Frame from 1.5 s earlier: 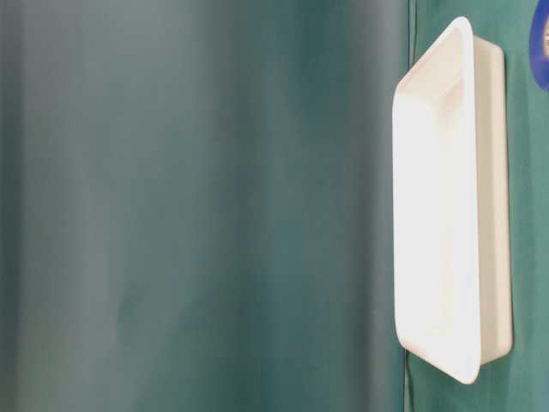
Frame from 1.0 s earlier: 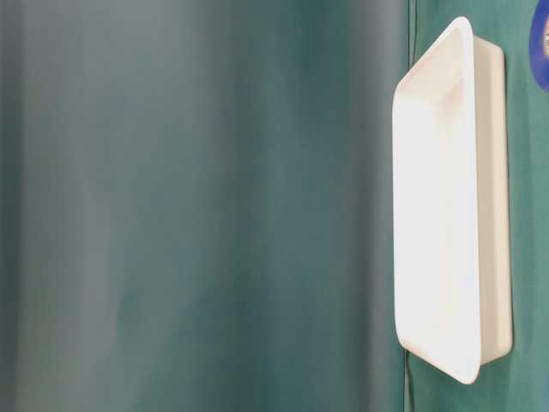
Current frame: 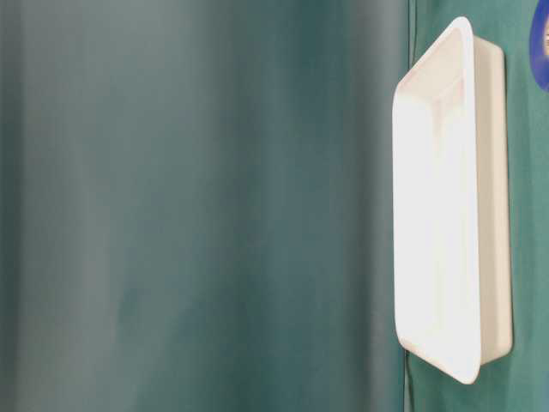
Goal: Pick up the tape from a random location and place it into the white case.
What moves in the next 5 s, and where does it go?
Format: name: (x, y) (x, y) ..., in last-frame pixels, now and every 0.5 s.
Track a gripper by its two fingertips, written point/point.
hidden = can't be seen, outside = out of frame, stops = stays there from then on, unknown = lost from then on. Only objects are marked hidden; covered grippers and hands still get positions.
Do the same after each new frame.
left gripper: outside outside outside outside (67, 330)/(46, 326) (58, 161)/(36, 153) (57, 101)/(33, 92) (122, 121)/(102, 103) (203, 152)/(187, 122) (284, 184)/(271, 142) (379, 173)/(348, 135)

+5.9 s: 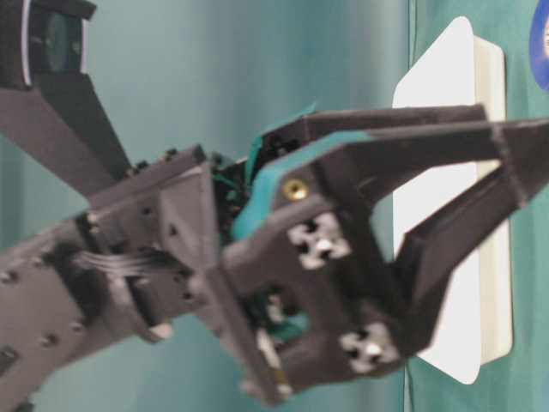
black tape roll: hidden hidden hidden hidden hidden hidden hidden (403, 148) (229, 144) (163, 142) (163, 142)
left gripper: (547, 153)/(487, 122) outside outside outside outside outside outside (453, 164)/(434, 152) (260, 162)/(247, 146) (187, 162)/(175, 144) (187, 162)/(176, 144)

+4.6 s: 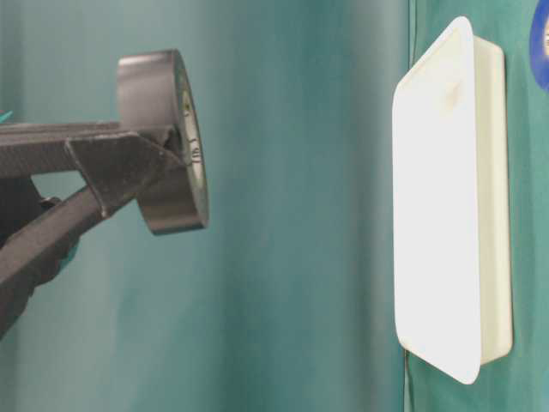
black tape roll: (163, 142) (163, 142) (181, 150) (195, 184) (209, 218) (221, 231) (255, 234) (314, 237) (389, 240) (421, 241) (444, 241)
left gripper: (187, 162)/(176, 144) (187, 162)/(176, 144) (202, 162)/(193, 150) (213, 190)/(206, 180) (225, 218)/(219, 211) (237, 230)/(231, 224) (272, 232)/(266, 227) (334, 234)/(328, 229) (413, 234)/(407, 230) (437, 233)/(431, 229) (450, 232)/(444, 228)

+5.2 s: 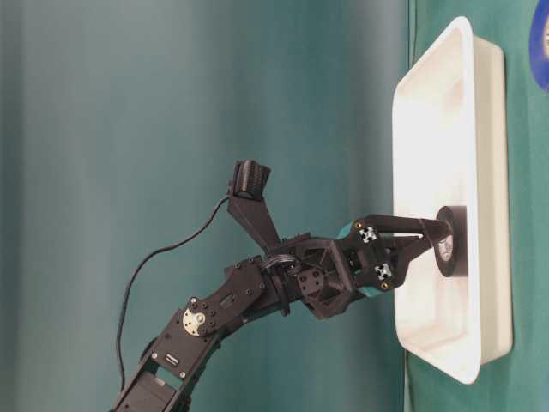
left gripper: (455, 232)/(449, 227) (413, 236)/(409, 229) (307, 233)/(302, 225) (248, 239)/(242, 231) (252, 236)/(246, 227) (249, 216)/(240, 202) (247, 211)/(236, 189) (200, 278)/(188, 259) (117, 384)/(106, 376) outside outside

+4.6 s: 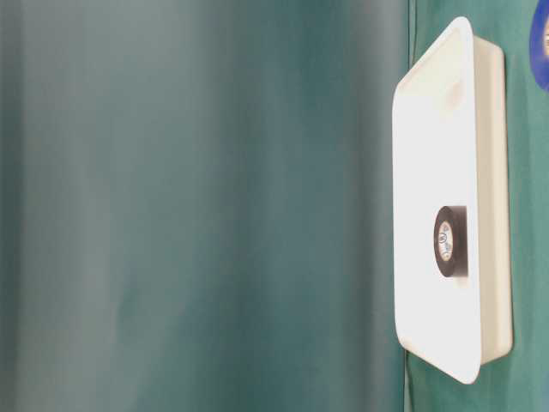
right gripper: outside outside outside (208, 23)/(196, 25) (192, 110)/(180, 113) (166, 266)/(152, 272) outside outside outside outside outside

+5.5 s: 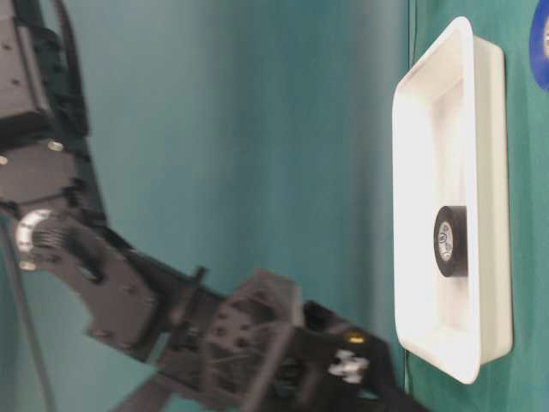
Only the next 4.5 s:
green tape roll: hidden hidden hidden hidden hidden hidden (407, 378) (333, 381) (263, 384) (246, 385)
right gripper: outside outside outside outside outside outside (436, 402)/(424, 403) (357, 403)/(346, 406) (284, 404)/(274, 407) (267, 404)/(257, 408)

